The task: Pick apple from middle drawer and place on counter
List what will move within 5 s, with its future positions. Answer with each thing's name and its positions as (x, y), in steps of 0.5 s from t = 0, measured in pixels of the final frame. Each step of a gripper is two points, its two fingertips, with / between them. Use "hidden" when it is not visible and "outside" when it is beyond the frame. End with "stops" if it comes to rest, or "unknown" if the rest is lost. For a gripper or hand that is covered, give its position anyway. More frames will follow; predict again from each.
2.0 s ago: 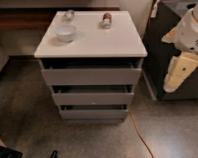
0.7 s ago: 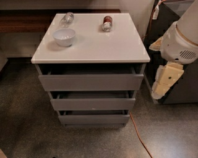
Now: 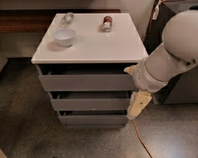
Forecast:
robot gripper: (124, 70)/(130, 118) (114, 77)/(118, 121) (106, 84)/(109, 125) (101, 91)/(103, 128) (100, 93)/(102, 128) (100, 94)/(102, 129) (100, 96)/(102, 128) (101, 97)/(103, 126) (102, 96)/(103, 124) (103, 95)/(104, 122) (103, 96)/(104, 118)

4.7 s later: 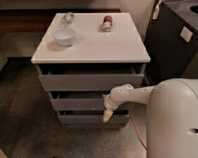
gray drawer: (93, 100) (93, 100) (93, 100) (93, 101) (93, 103) (93, 104) stops
robot gripper: (103, 95)/(105, 121) (103, 96)/(104, 116) (104, 97)/(104, 111) (103, 98)/(103, 107) (103, 101)/(103, 107) (102, 103)/(103, 109) (102, 104)/(102, 110) stops

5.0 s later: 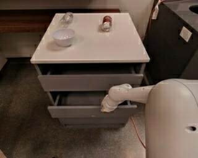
robot gripper: (101, 104)/(101, 110) (98, 104)/(99, 120) (96, 104)/(97, 125) (95, 103)/(97, 127) (95, 102)/(96, 129) (95, 103)/(96, 125) (95, 104)/(95, 118) (95, 106)/(95, 114) (95, 109)/(94, 117) (94, 111)/(94, 119) (94, 112)/(94, 120)

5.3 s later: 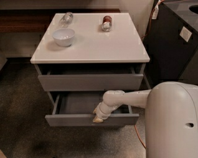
robot gripper: (93, 113)/(93, 121) (93, 113)/(93, 121) (93, 113)/(93, 121) (93, 113)/(93, 121) (93, 114)/(93, 122) (92, 114)/(93, 130) (85, 119)/(89, 152) (85, 119)/(89, 153) (84, 119)/(89, 153) (84, 119)/(87, 149) (84, 120)/(85, 141)

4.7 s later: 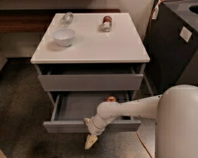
gray drawer: (92, 112) (92, 113) (92, 114) (92, 114) (92, 114) (92, 115) (92, 116) stops
robot gripper: (84, 119)/(86, 148) (84, 121)/(84, 138) (83, 122)/(84, 135) (83, 123)/(84, 135) (83, 124)/(84, 135) (82, 125)/(83, 135) (82, 126)/(83, 135) (82, 128)/(84, 140) (84, 120)/(89, 153) (85, 118)/(89, 151) (93, 114)/(94, 147)

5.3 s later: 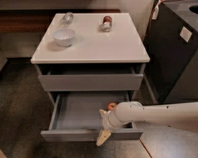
robot gripper: (100, 110)/(98, 144) (110, 107)/(106, 140) (117, 104)/(111, 134) (122, 102)/(114, 129) (124, 100)/(114, 124) (123, 99)/(112, 121) (122, 98)/(111, 118) (122, 98)/(111, 117) (121, 98)/(110, 116) (119, 99)/(110, 113) (116, 100)/(110, 110)

